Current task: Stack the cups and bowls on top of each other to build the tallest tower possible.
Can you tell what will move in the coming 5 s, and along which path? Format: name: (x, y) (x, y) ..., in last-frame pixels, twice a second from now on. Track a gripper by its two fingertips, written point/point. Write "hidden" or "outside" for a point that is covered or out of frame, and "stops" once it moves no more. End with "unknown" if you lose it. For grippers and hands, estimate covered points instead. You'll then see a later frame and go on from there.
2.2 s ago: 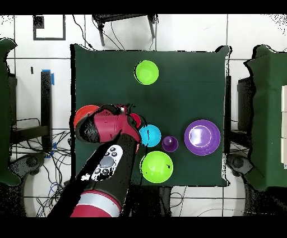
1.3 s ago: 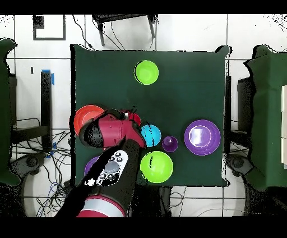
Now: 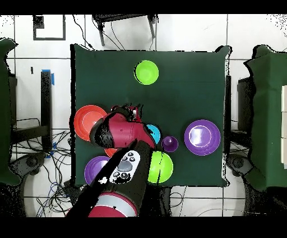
gripper: (130, 103)/(138, 104) (129, 106)/(137, 106) (127, 107)/(136, 107) (122, 109)/(130, 109) (121, 109)/(129, 110) (124, 110)/(132, 111) (124, 110)/(132, 111) (122, 113)/(131, 114) (120, 116)/(128, 116) (122, 120)/(130, 121) (126, 122)/(134, 123)

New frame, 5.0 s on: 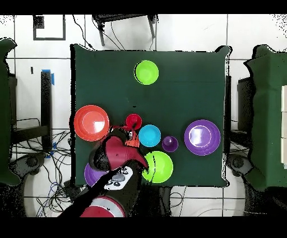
small red cup: (134, 122) (134, 122) (135, 123) (137, 127) (135, 127) (130, 125) (124, 112) (123, 93) hidden hidden hidden
gripper: (126, 122)/(134, 123) (127, 122)/(135, 124) (127, 124)/(135, 125) (131, 125)/(131, 125) (130, 126)/(130, 126) (125, 123)/(125, 123) (117, 109)/(117, 109) (117, 86)/(117, 86) (120, 73)/(120, 73) (117, 73)/(117, 73) (108, 64)/(108, 64)

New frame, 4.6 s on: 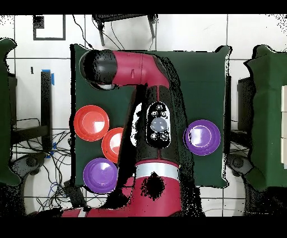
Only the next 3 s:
small red cup: hidden hidden (120, 54) (131, 48) (148, 45) (153, 44) (151, 44)
gripper: (114, 73)/(114, 73) (107, 58)/(107, 58) (111, 47)/(111, 47) (125, 39)/(125, 39) (140, 37)/(140, 37) (142, 35)/(142, 35) (140, 36)/(140, 36)

